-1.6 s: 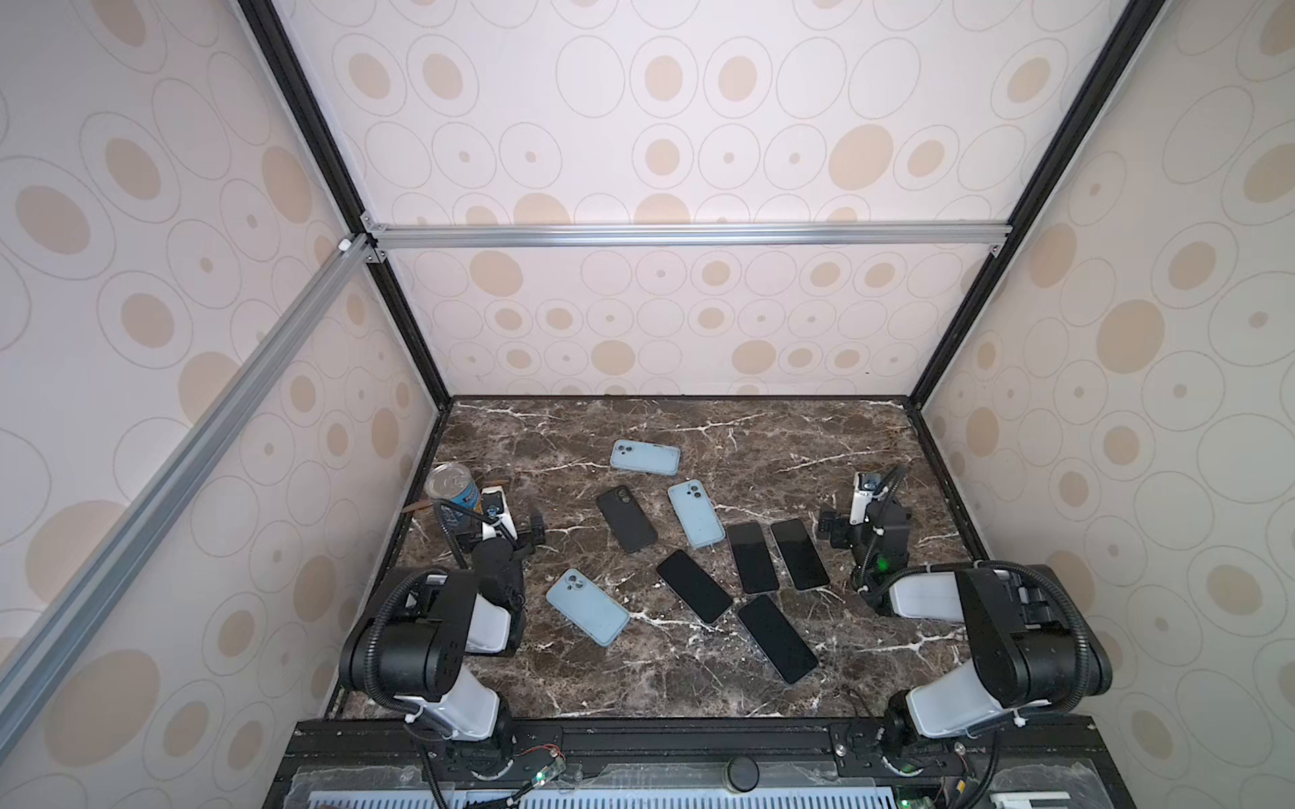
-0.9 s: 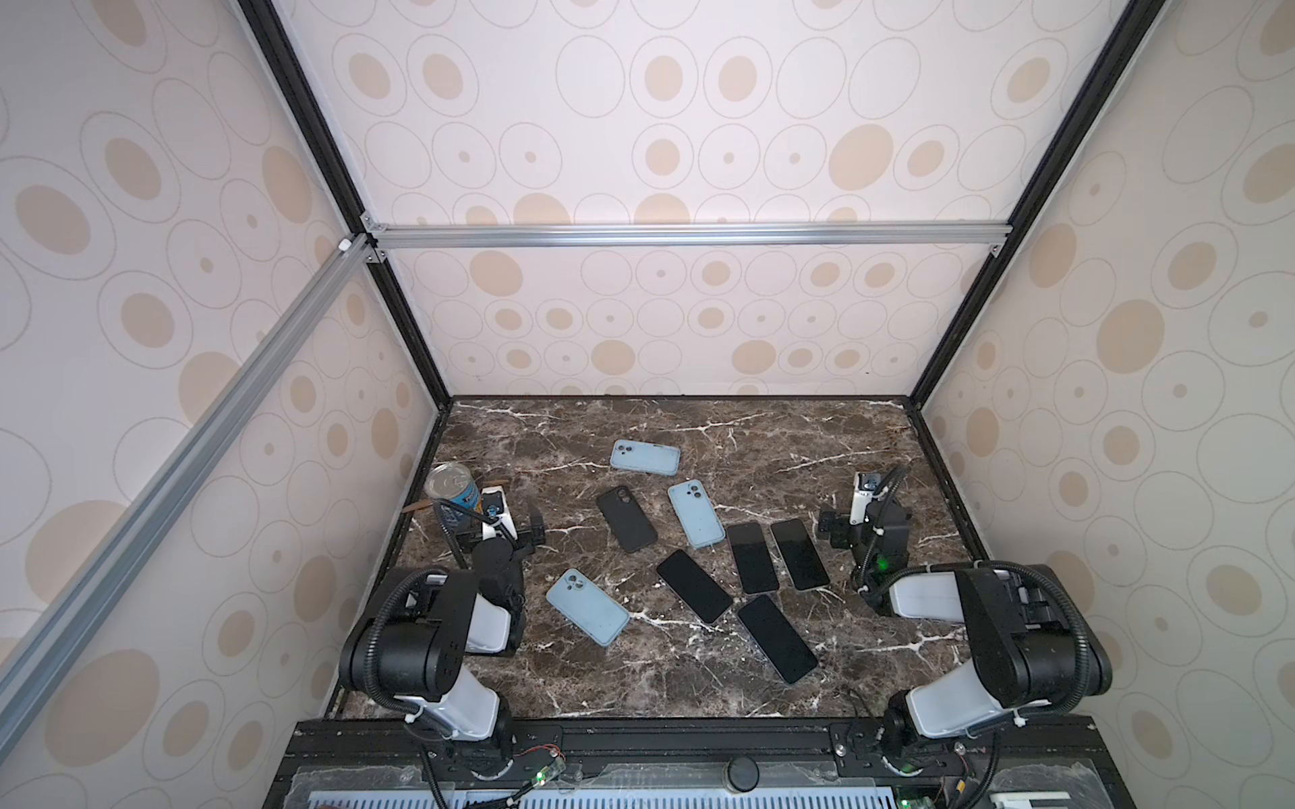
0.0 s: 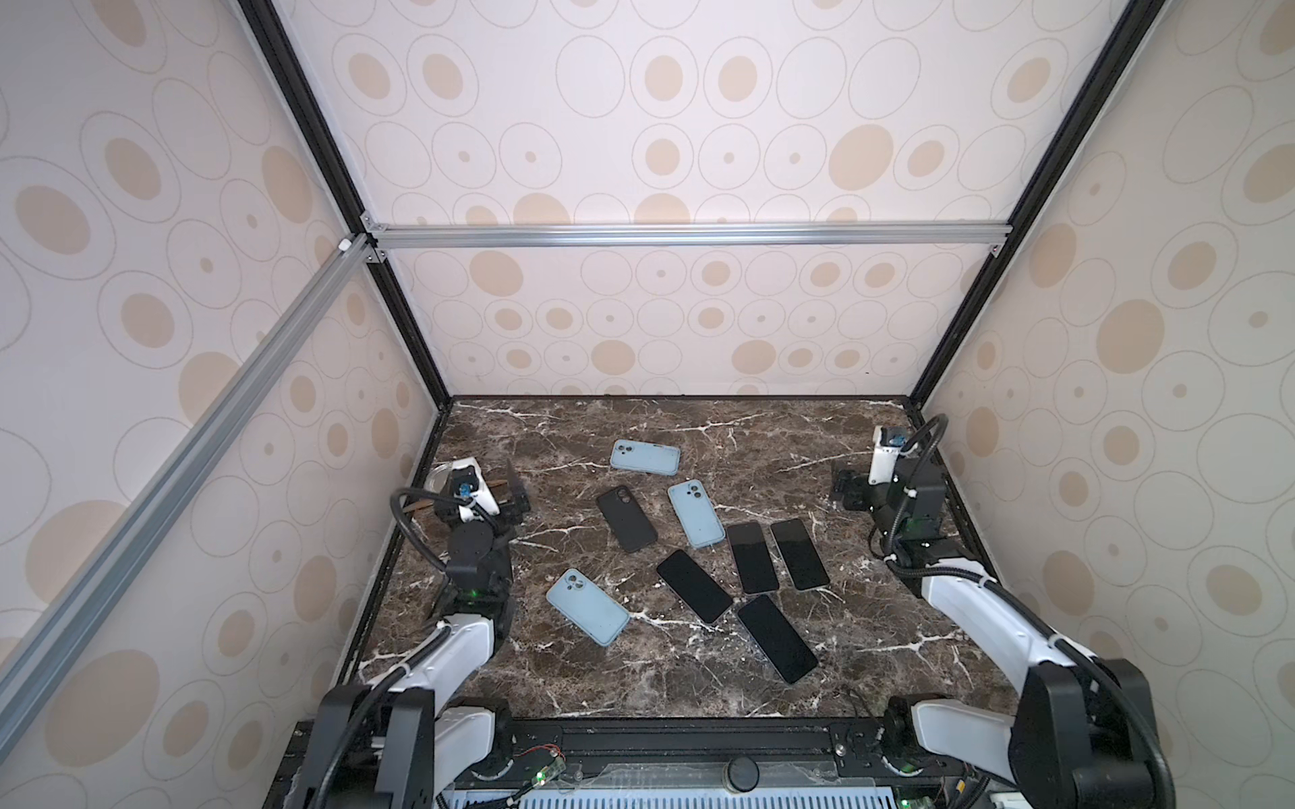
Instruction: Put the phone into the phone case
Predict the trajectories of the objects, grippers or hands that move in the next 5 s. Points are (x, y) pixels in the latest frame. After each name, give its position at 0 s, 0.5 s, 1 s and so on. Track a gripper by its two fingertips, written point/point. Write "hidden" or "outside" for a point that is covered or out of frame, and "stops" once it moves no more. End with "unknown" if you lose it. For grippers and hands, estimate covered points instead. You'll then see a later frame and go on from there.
black phone: (694, 587) (694, 587) (694, 587) (694, 587) (694, 587) (692, 589) (691, 591) (694, 587) (693, 569) (686, 544) (679, 539)
robot's left gripper: (458, 475)/(508, 463) (577, 463)/(614, 481) (574, 521)/(612, 537) (560, 525)/(600, 537) (557, 524)/(599, 535) (559, 525)/(601, 536) (557, 525)/(600, 536) (553, 523)/(597, 533) (558, 511)/(603, 522) (610, 491)/(645, 495) (632, 503)/(658, 502)
robot's right gripper: (835, 464)/(883, 466) (732, 549)/(766, 528) (689, 602)/(719, 569) (686, 607)/(717, 574) (687, 612)/(718, 581) (687, 616)/(717, 586) (689, 613)/(714, 589) (697, 612)/(721, 587) (701, 601)/(723, 573) (694, 570)/(717, 539) (686, 562)/(708, 529)

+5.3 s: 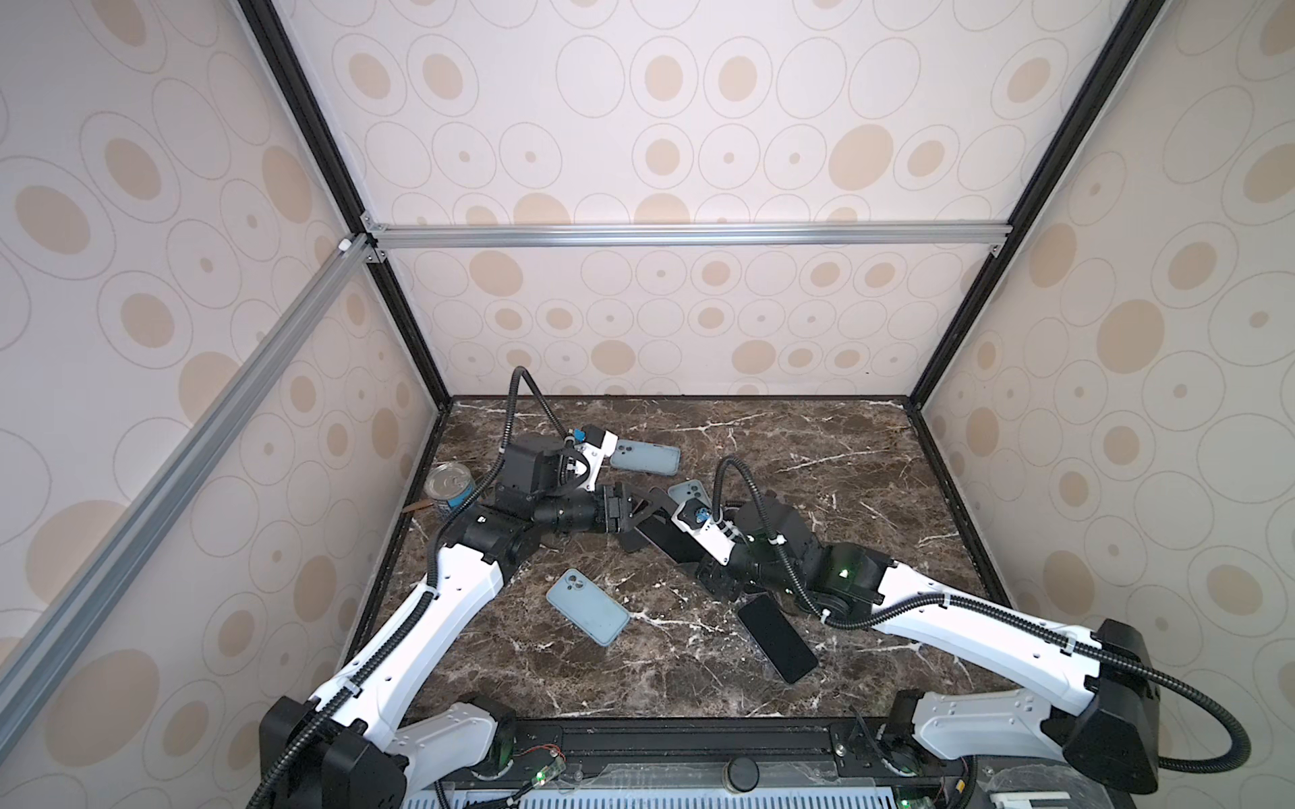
black phone: (674, 540) (668, 540) (668, 536) (656, 465) (646, 403) (664, 401) (668, 413) (669, 412) (671, 411) (692, 406) (709, 429)
robot's left gripper: (638, 506)/(657, 504) (651, 511)/(653, 511) (652, 511)/(653, 511) (635, 458)/(637, 458) (610, 398)/(612, 399) (617, 399)/(617, 401) (617, 410)/(617, 412) (616, 412)/(616, 414) (611, 410)/(612, 417) (567, 424)/(593, 430) (599, 557)/(620, 554)
robot's right gripper: (680, 563)/(701, 528) (677, 563)/(697, 527) (673, 568)/(702, 519) (696, 489)/(739, 450) (765, 420)/(790, 408) (736, 418)/(743, 401) (730, 414)/(727, 403) (712, 418)/(710, 413) (709, 421)/(708, 418) (735, 407)/(736, 405) (740, 426)/(741, 425)

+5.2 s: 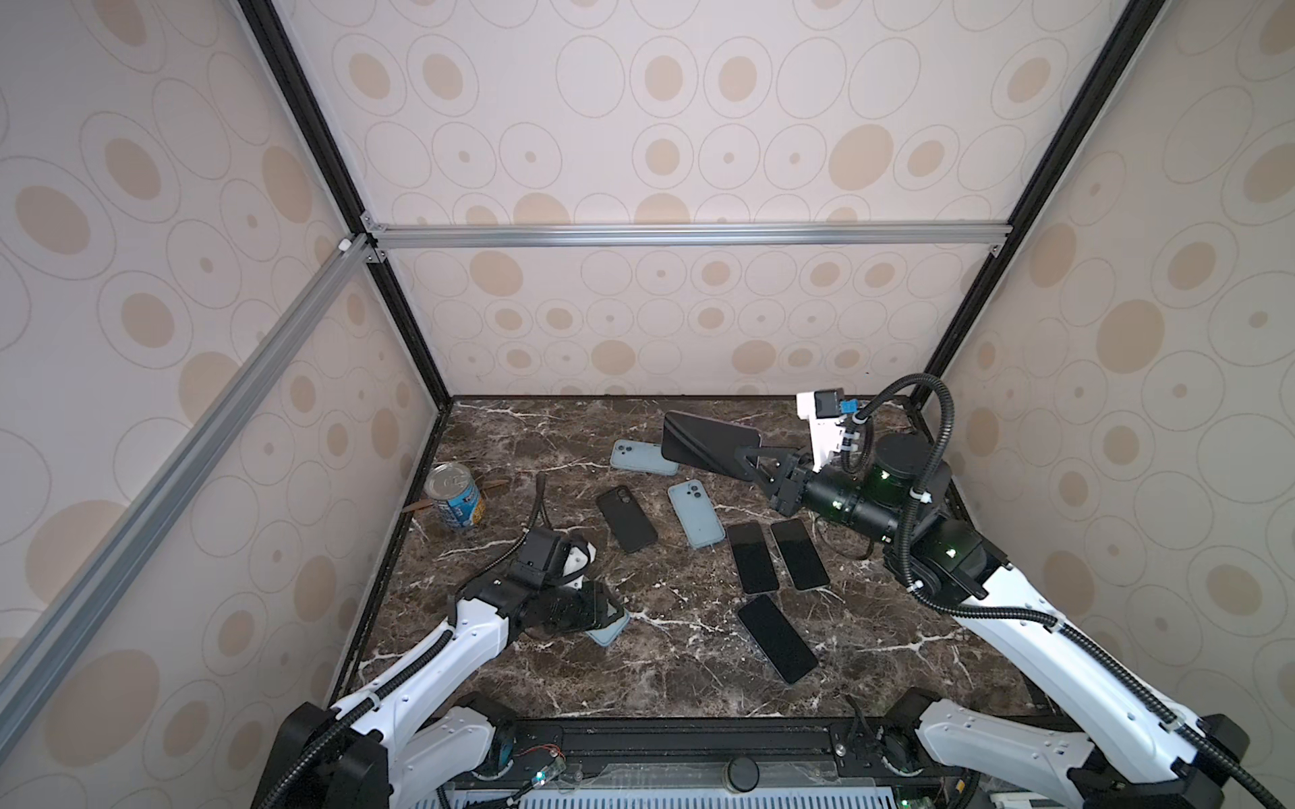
black phone: (710, 447) (732, 467) (758, 474) (773, 482) (756, 481) (712, 482) (650, 527) (630, 575) (610, 586) stops
robot's left gripper: (603, 615)/(622, 610) (610, 626)/(623, 624) (624, 629)/(626, 629) (635, 613)/(635, 613) (652, 591)/(665, 586) (603, 537)/(629, 531) (549, 539)/(577, 531) (548, 569)/(572, 559) (558, 604)/(576, 591) (567, 605)/(584, 592) (574, 610)/(588, 597)
robot's right gripper: (739, 450)/(741, 449) (760, 475)/(762, 475) (788, 488)/(790, 487) (799, 492)/(801, 491) (783, 488)/(785, 487) (736, 474)/(738, 474) (672, 520)/(674, 520) (637, 567)/(640, 568) (622, 580)/(624, 580) (627, 587)/(629, 587) (626, 589)/(628, 590)

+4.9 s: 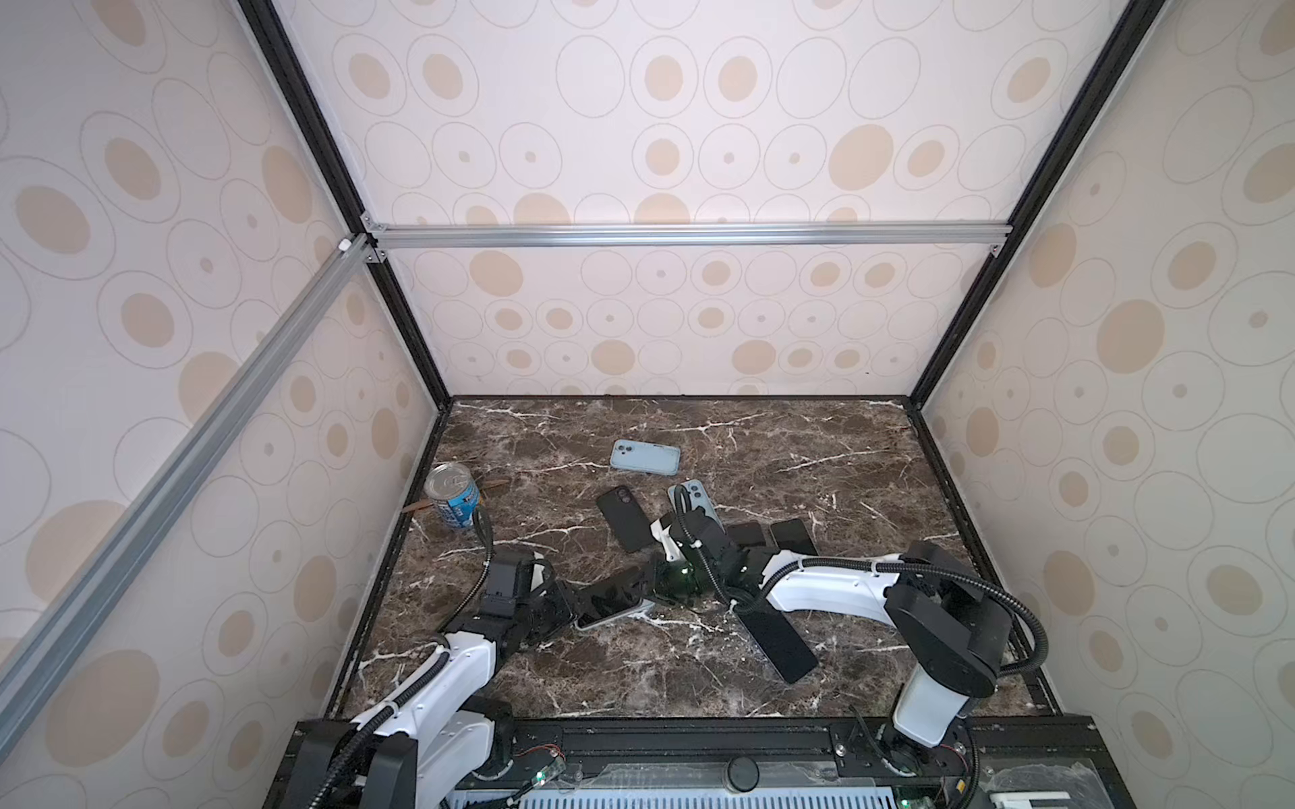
robot's right gripper: (627, 588)/(629, 589) (625, 591)/(627, 592) (625, 594)/(627, 595) (625, 594)/(627, 595) (628, 605)/(636, 607) (629, 607)/(646, 609) (638, 602)/(656, 602) (645, 618)/(658, 618) (652, 624)/(658, 625) stops

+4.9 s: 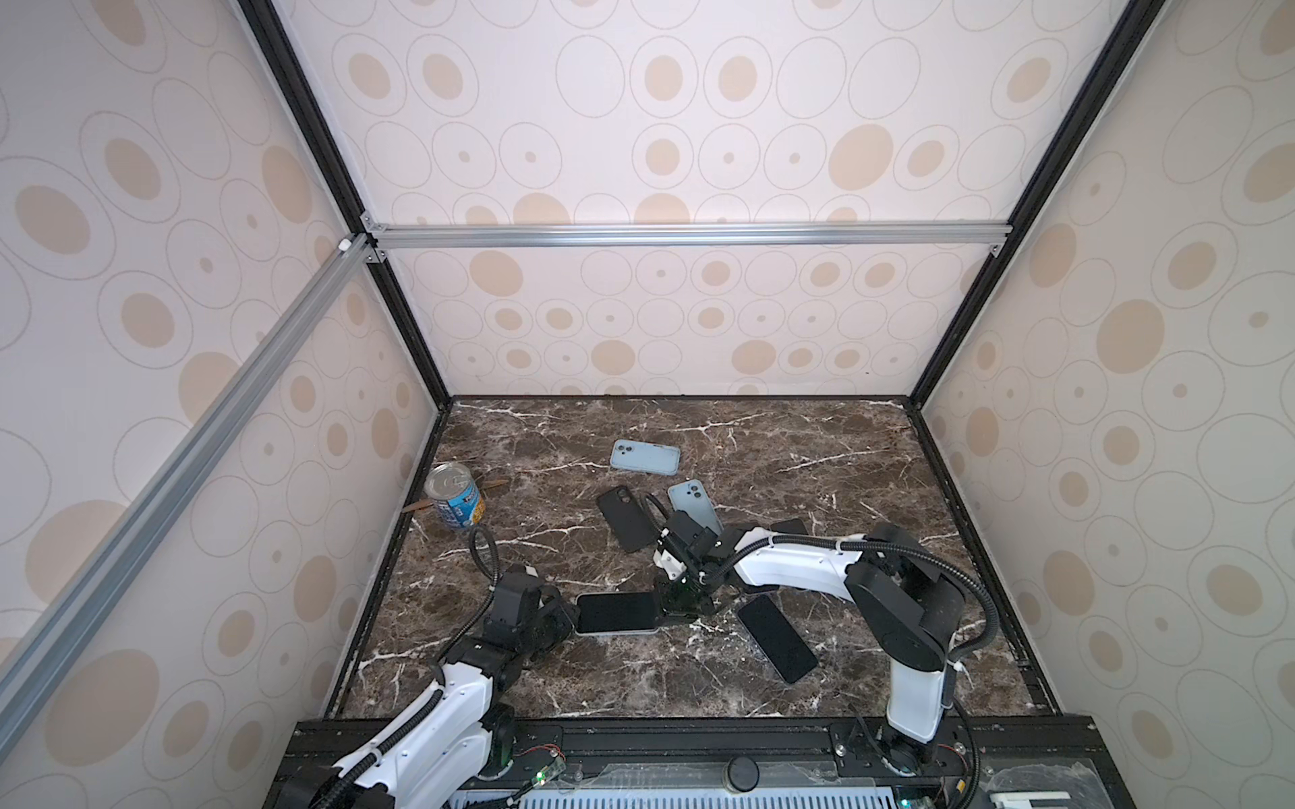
robot's right gripper: (655, 627)/(658, 627) (657, 629)/(658, 629) (658, 629)/(659, 629) (662, 629)/(666, 628) (668, 602)/(675, 601) (662, 611)/(666, 610) (662, 615)/(666, 614) (663, 617)/(668, 616) (664, 617)/(666, 617) (660, 614)/(667, 612) (667, 574)/(675, 573)

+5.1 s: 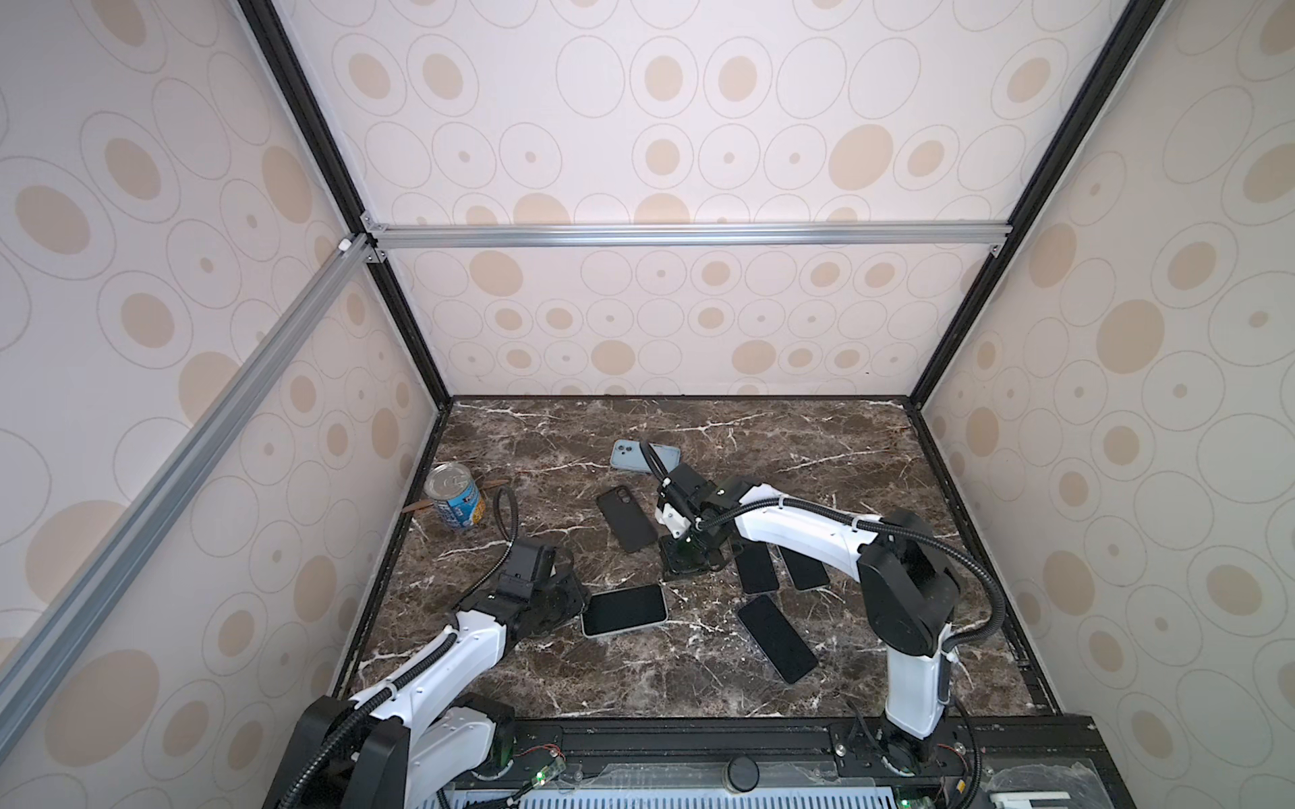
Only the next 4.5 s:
robot's left gripper: (579, 599)/(589, 593) (577, 614)/(588, 607) (583, 612)/(590, 607) (583, 611)/(590, 607) (583, 611)/(590, 607) (583, 611)/(590, 607) (582, 610)/(589, 606) (572, 584)/(580, 580) (546, 538)/(566, 531) (533, 556)/(561, 546)
robot's right gripper: (665, 578)/(673, 576) (658, 588)/(667, 586) (656, 589)/(663, 587) (659, 592)/(662, 591) (659, 595)/(663, 594) (658, 598)/(662, 595) (656, 595)/(663, 587) (654, 580)/(668, 565) (628, 604)/(641, 555) (634, 633)/(635, 584)

